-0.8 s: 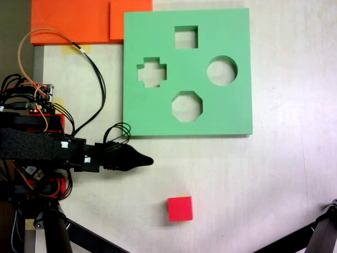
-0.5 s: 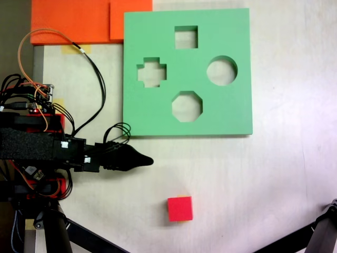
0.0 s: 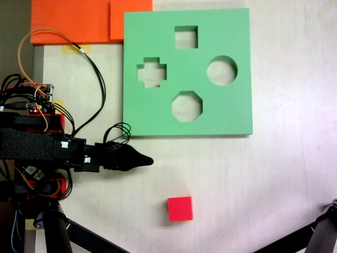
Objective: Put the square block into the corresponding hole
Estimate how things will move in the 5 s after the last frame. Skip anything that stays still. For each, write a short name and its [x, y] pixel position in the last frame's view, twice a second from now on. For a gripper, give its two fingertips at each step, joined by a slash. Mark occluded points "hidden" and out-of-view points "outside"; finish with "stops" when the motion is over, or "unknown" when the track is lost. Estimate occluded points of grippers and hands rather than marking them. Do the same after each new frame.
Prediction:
red square block: [180, 209] [180, 209] [180, 209] [180, 209] [180, 209] [180, 208] [180, 206] [180, 205] [187, 161] [187, 96] [181, 57]
black robot gripper: [152, 160]/[153, 161] [143, 157]/[141, 176] [139, 154]/[134, 193] [161, 165]/[154, 219] [175, 181]/[169, 233] [178, 188]/[173, 232] [179, 190]/[175, 225] [180, 191]/[177, 219] [186, 145]/[182, 175] [185, 79]/[180, 109] [179, 41]/[174, 70]

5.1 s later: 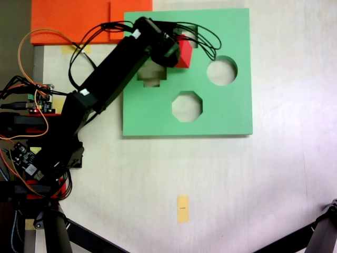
red square block: [180, 52] [181, 45] [187, 33] stops
black robot gripper: [178, 35]/[173, 64] [179, 30]/[174, 58] [184, 20]/[181, 48] [184, 20]/[181, 49] [184, 36]/[190, 75] [183, 52]/[200, 101] [181, 106]/[193, 133] [166, 151]/[168, 153] [154, 150]/[156, 151] [152, 152]/[154, 152] [152, 155]/[154, 156]

